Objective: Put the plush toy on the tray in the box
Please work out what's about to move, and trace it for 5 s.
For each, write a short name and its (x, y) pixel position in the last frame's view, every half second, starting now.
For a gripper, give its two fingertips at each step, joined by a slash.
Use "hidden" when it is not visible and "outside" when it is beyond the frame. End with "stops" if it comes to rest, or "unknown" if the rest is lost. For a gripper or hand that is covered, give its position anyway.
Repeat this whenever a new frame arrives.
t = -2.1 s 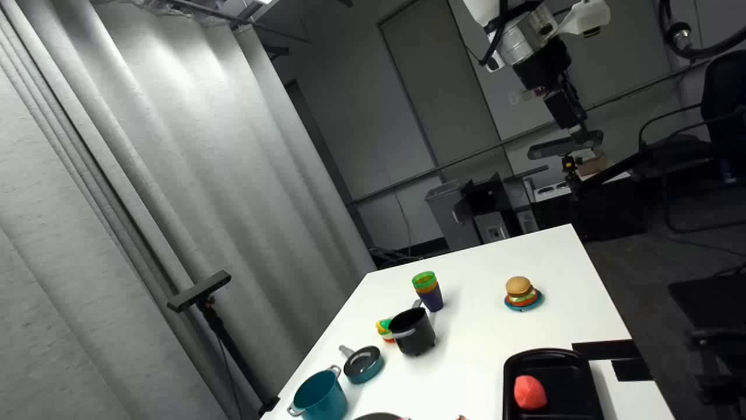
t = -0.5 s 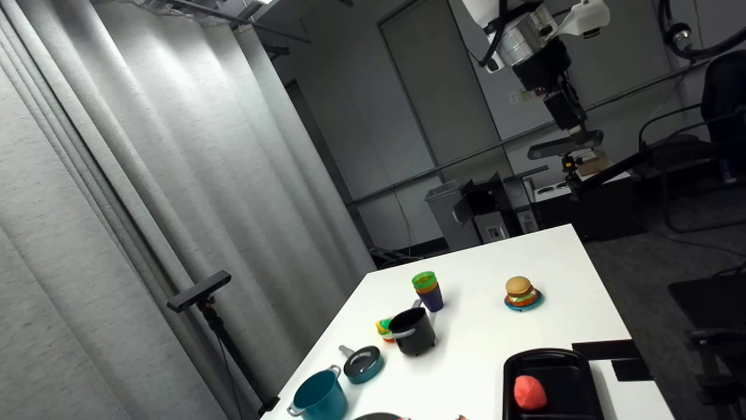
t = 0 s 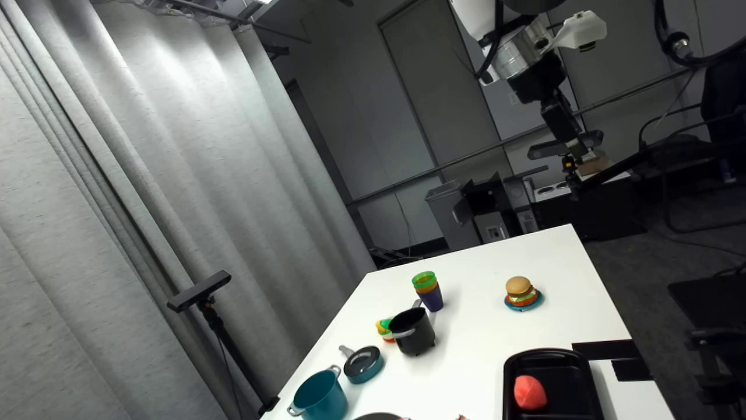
gripper: (575, 133)/(581, 153) (571, 170)/(584, 190) (567, 210)/(587, 230) (548, 241)/(571, 265) (532, 263)/(556, 292) (526, 289)/(552, 322) (514, 305)/(537, 340) (512, 320)/(533, 356) (520, 329)/(536, 366) (517, 341)/(530, 380) (515, 352)/(526, 392)

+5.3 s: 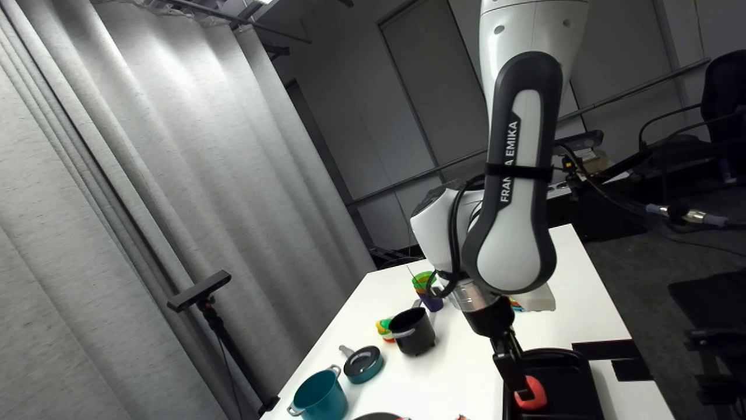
red plush toy: (529, 392) (529, 392) (529, 392) (529, 392) (529, 392) (529, 392) (527, 390) (520, 380) (514, 371) (501, 353) (478, 340)
gripper: (518, 355)/(529, 395) (518, 358)/(528, 398) (521, 363)/(530, 404) (523, 366)/(531, 407) (523, 367)/(530, 407) (524, 372)/(531, 413) (529, 387)/(533, 411) (528, 394)/(529, 402) (523, 381)/(524, 388) (500, 349)/(500, 355) (477, 334)/(479, 341)

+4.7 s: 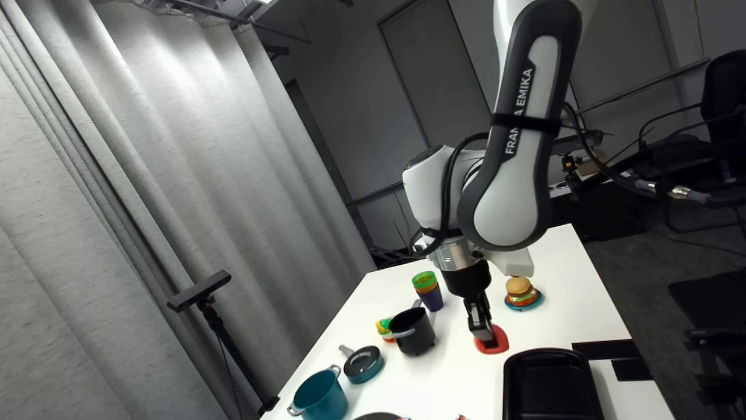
red plush toy: (491, 339) (468, 343) (463, 383) (460, 410) hidden hidden hidden hidden hidden hidden hidden
gripper: (491, 338)/(492, 345) (465, 341)/(467, 348) (460, 378)/(463, 387) (456, 407)/(460, 417) outside outside (447, 408)/outside (447, 407)/outside (465, 398)/outside (493, 359)/(529, 415) (514, 326)/(542, 372)

